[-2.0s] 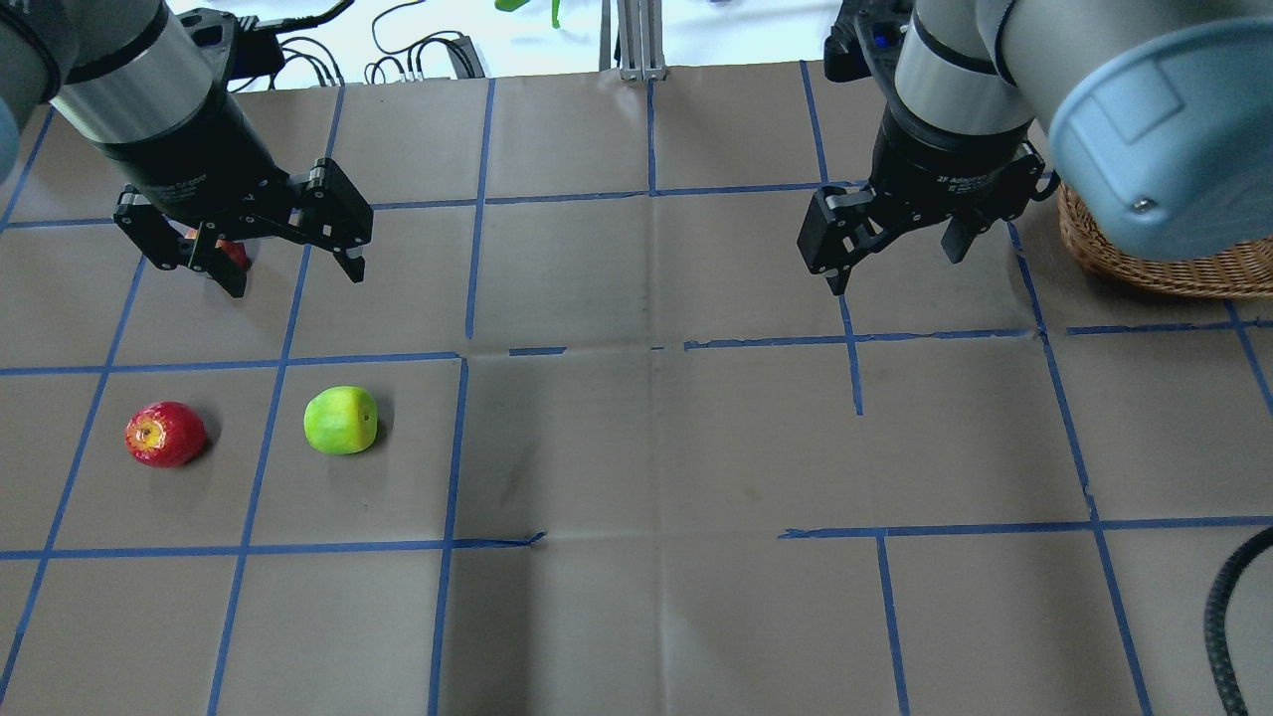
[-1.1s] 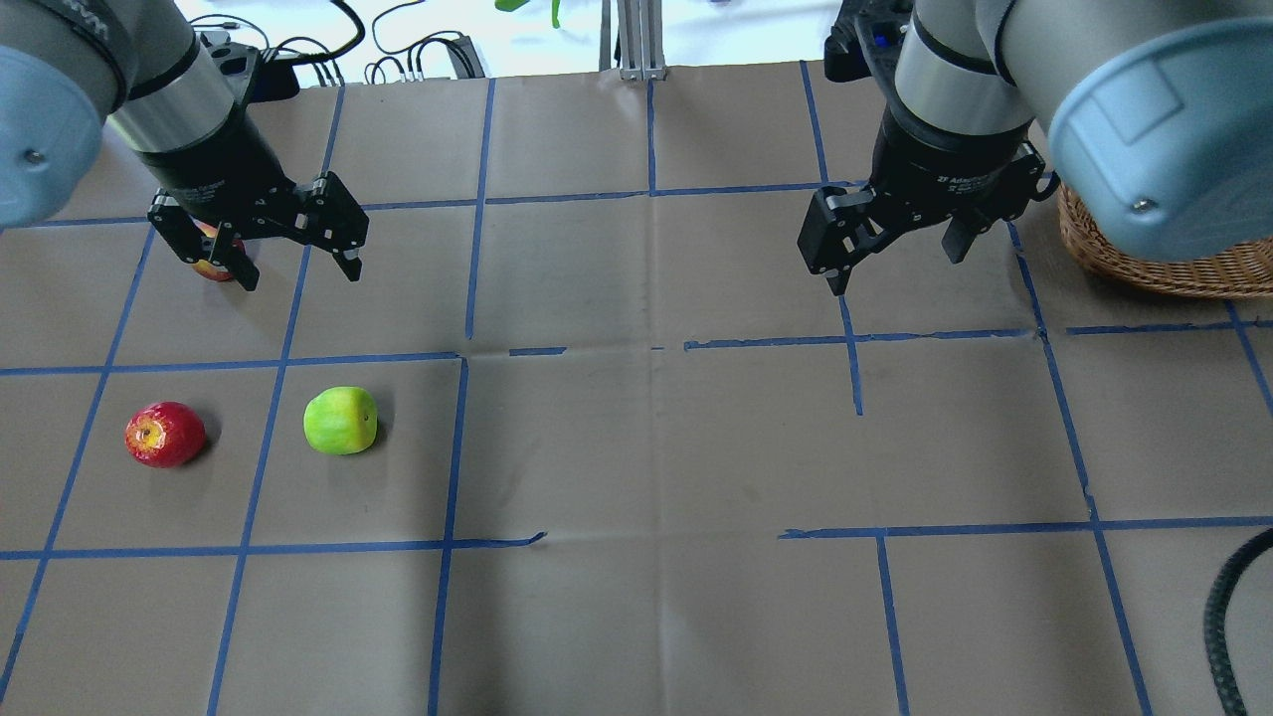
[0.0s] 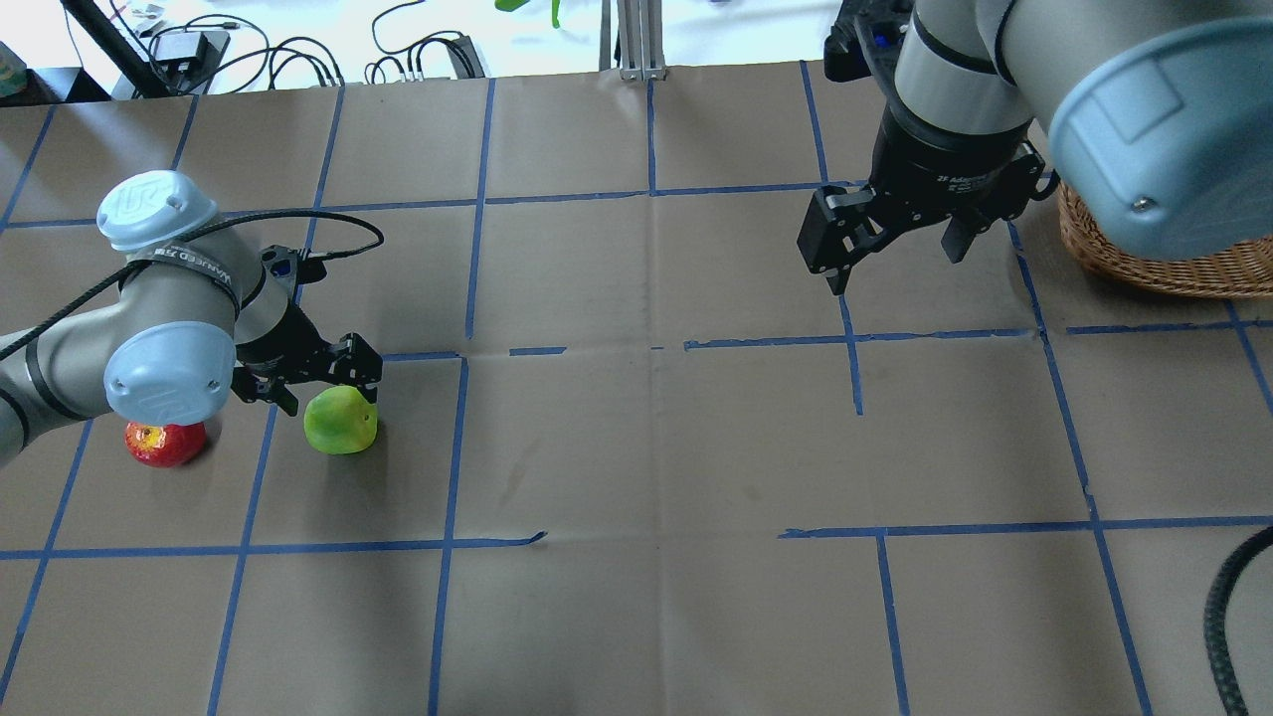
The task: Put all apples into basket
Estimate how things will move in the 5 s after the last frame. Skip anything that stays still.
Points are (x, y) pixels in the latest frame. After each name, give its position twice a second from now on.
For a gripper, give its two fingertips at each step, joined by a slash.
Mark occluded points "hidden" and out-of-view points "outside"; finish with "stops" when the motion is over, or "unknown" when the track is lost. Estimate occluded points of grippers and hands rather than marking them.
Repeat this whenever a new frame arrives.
green apple: (340, 420) (338, 421) (338, 414) (410, 360) (536, 299) (627, 306) (662, 309) stops
robot's left gripper: (302, 409)/(373, 397) (302, 418)/(371, 410) (312, 408)/(366, 403) (360, 352)/(416, 347) (545, 267)/(598, 267) (637, 278)/(687, 284) (633, 302)/(685, 307) (592, 239)/(666, 238) (307, 215)/(388, 214) (98, 327)/(173, 332) (99, 404)/(169, 412)
robot's right gripper: (837, 284)/(944, 256) (837, 284)/(944, 256) (837, 285)/(944, 256) (838, 286)/(944, 257) (837, 286)/(944, 257) (839, 284)/(946, 256) (852, 271)/(965, 264) (856, 270)/(964, 283) (776, 269)/(863, 278) (644, 290)/(720, 292) (627, 304)/(696, 298)

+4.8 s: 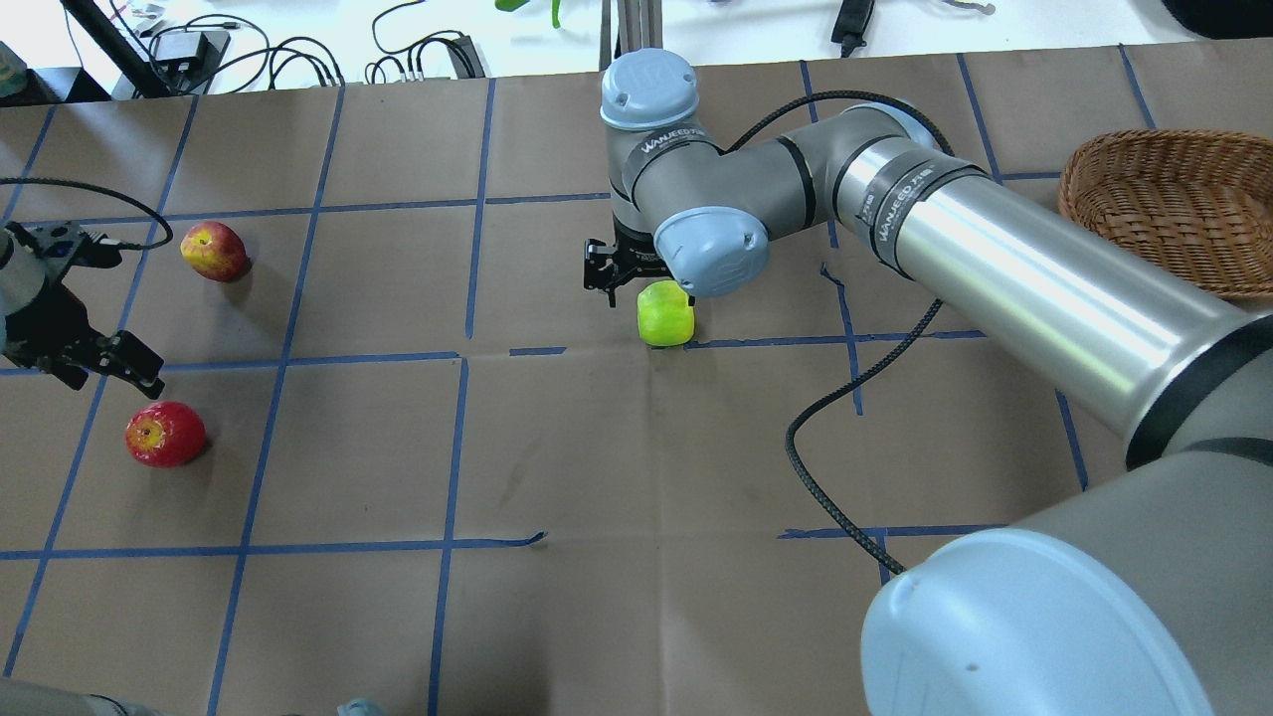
green apple: (666, 312) (669, 314) (718, 276) (882, 217) (1120, 211) (1242, 226) (1255, 233) stops
red apple: (165, 434) (165, 434) (158, 434) (152, 430) (192, 412) (319, 370) (509, 309) (618, 281) (654, 301) (672, 304) (667, 307)
robot's left gripper: (89, 384)/(160, 391) (112, 420)/(180, 427) (124, 428)/(190, 437) (134, 413)/(190, 424) (151, 410)/(205, 419) (324, 363)/(380, 374) (493, 290)/(547, 304) (605, 266)/(658, 279) (622, 278)/(682, 294) (541, 236)/(612, 247) (228, 249)/(298, 259)
robot's right gripper: (620, 302)/(691, 301) (642, 306)/(702, 297) (666, 281)/(718, 275) (849, 202)/(906, 196) (1131, 200)/(1186, 186) (1241, 220)/outside (1241, 225)/outside (1253, 217)/outside (1162, 212)/(1229, 194) (972, 267)/(1050, 257) (771, 272)/(847, 270)

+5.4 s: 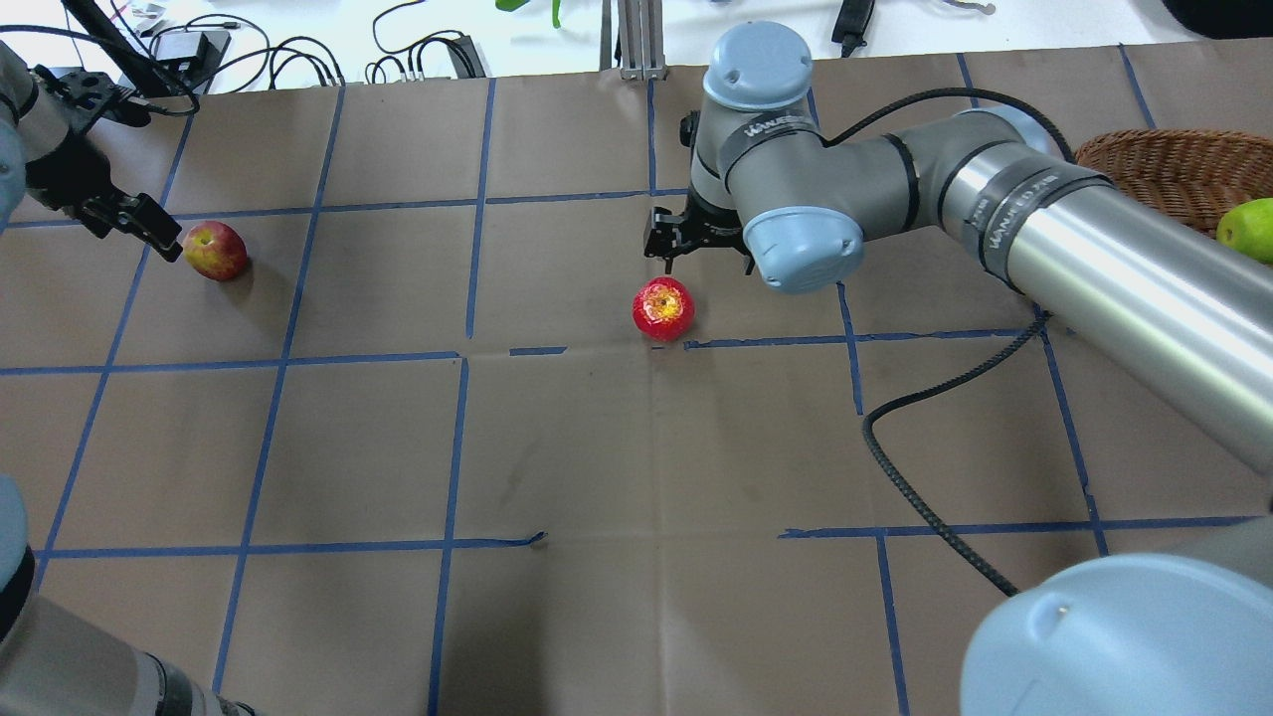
red apple: (662, 308) (662, 308) (665, 306) (782, 230) (1024, 205) (1123, 214) (1173, 232) (1200, 242) (1203, 245) (1203, 245) hidden
red-yellow apple: (215, 251) (215, 251) (215, 251) (215, 251) (218, 251) (336, 255) (488, 260) (598, 286) (658, 328) stops
robot's left gripper: (112, 237)/(177, 258) (131, 234)/(191, 254) (160, 240)/(217, 254) (176, 249)/(231, 261) (198, 256)/(242, 265) (224, 232)/(262, 243) (423, 233)/(468, 238) (615, 310)/(663, 311) (635, 336)/(682, 338) (615, 316)/(685, 318) (492, 259)/(569, 253)
robot's right gripper: (674, 269)/(747, 270) (632, 293)/(701, 293) (639, 301)/(693, 300) (740, 221)/(796, 224) (1010, 189)/(1069, 184) (1154, 209)/(1207, 195) (1168, 232)/(1217, 219) (1186, 227)/(1253, 208) (1157, 220)/(1228, 205) (968, 253)/(1046, 245) (771, 272)/(848, 274)

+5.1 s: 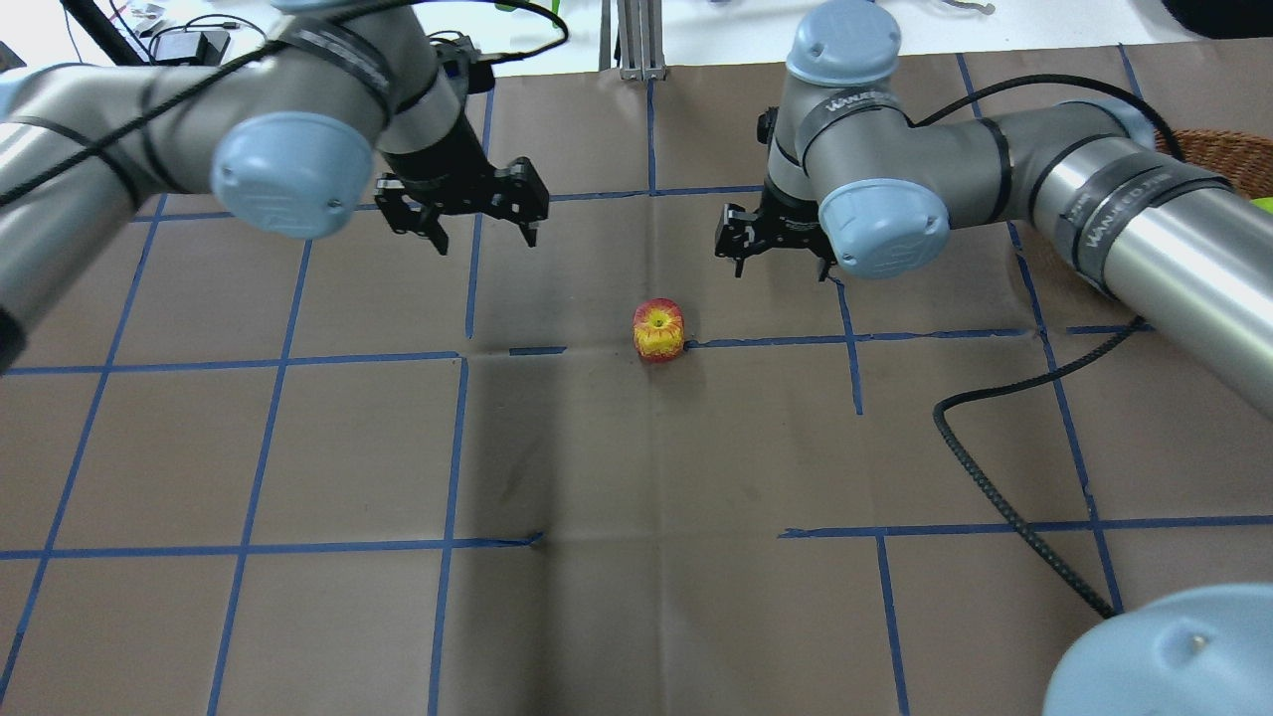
red-yellow apple: (658, 330) (658, 330) (658, 330) (669, 321) (732, 259) (923, 233) (1114, 206) (1148, 220) (1131, 226) stops
robot's left gripper: (459, 253)/(538, 246) (298, 284)/(399, 272) (252, 321)/(360, 310) (251, 291)/(358, 280) (254, 280)/(362, 269) (261, 280)/(369, 269) (261, 280)/(368, 269) (258, 270)/(366, 258) stops
robot's right gripper: (747, 272)/(823, 276) (650, 288)/(722, 295) (624, 315)/(694, 321) (635, 334)/(685, 338) (713, 255)/(762, 261) (964, 185)/(1018, 180) (1123, 202)/(1172, 190) (1123, 229)/(1168, 217) (1120, 217)/(1190, 200) (1049, 186)/(1139, 169) (894, 198)/(1005, 194)

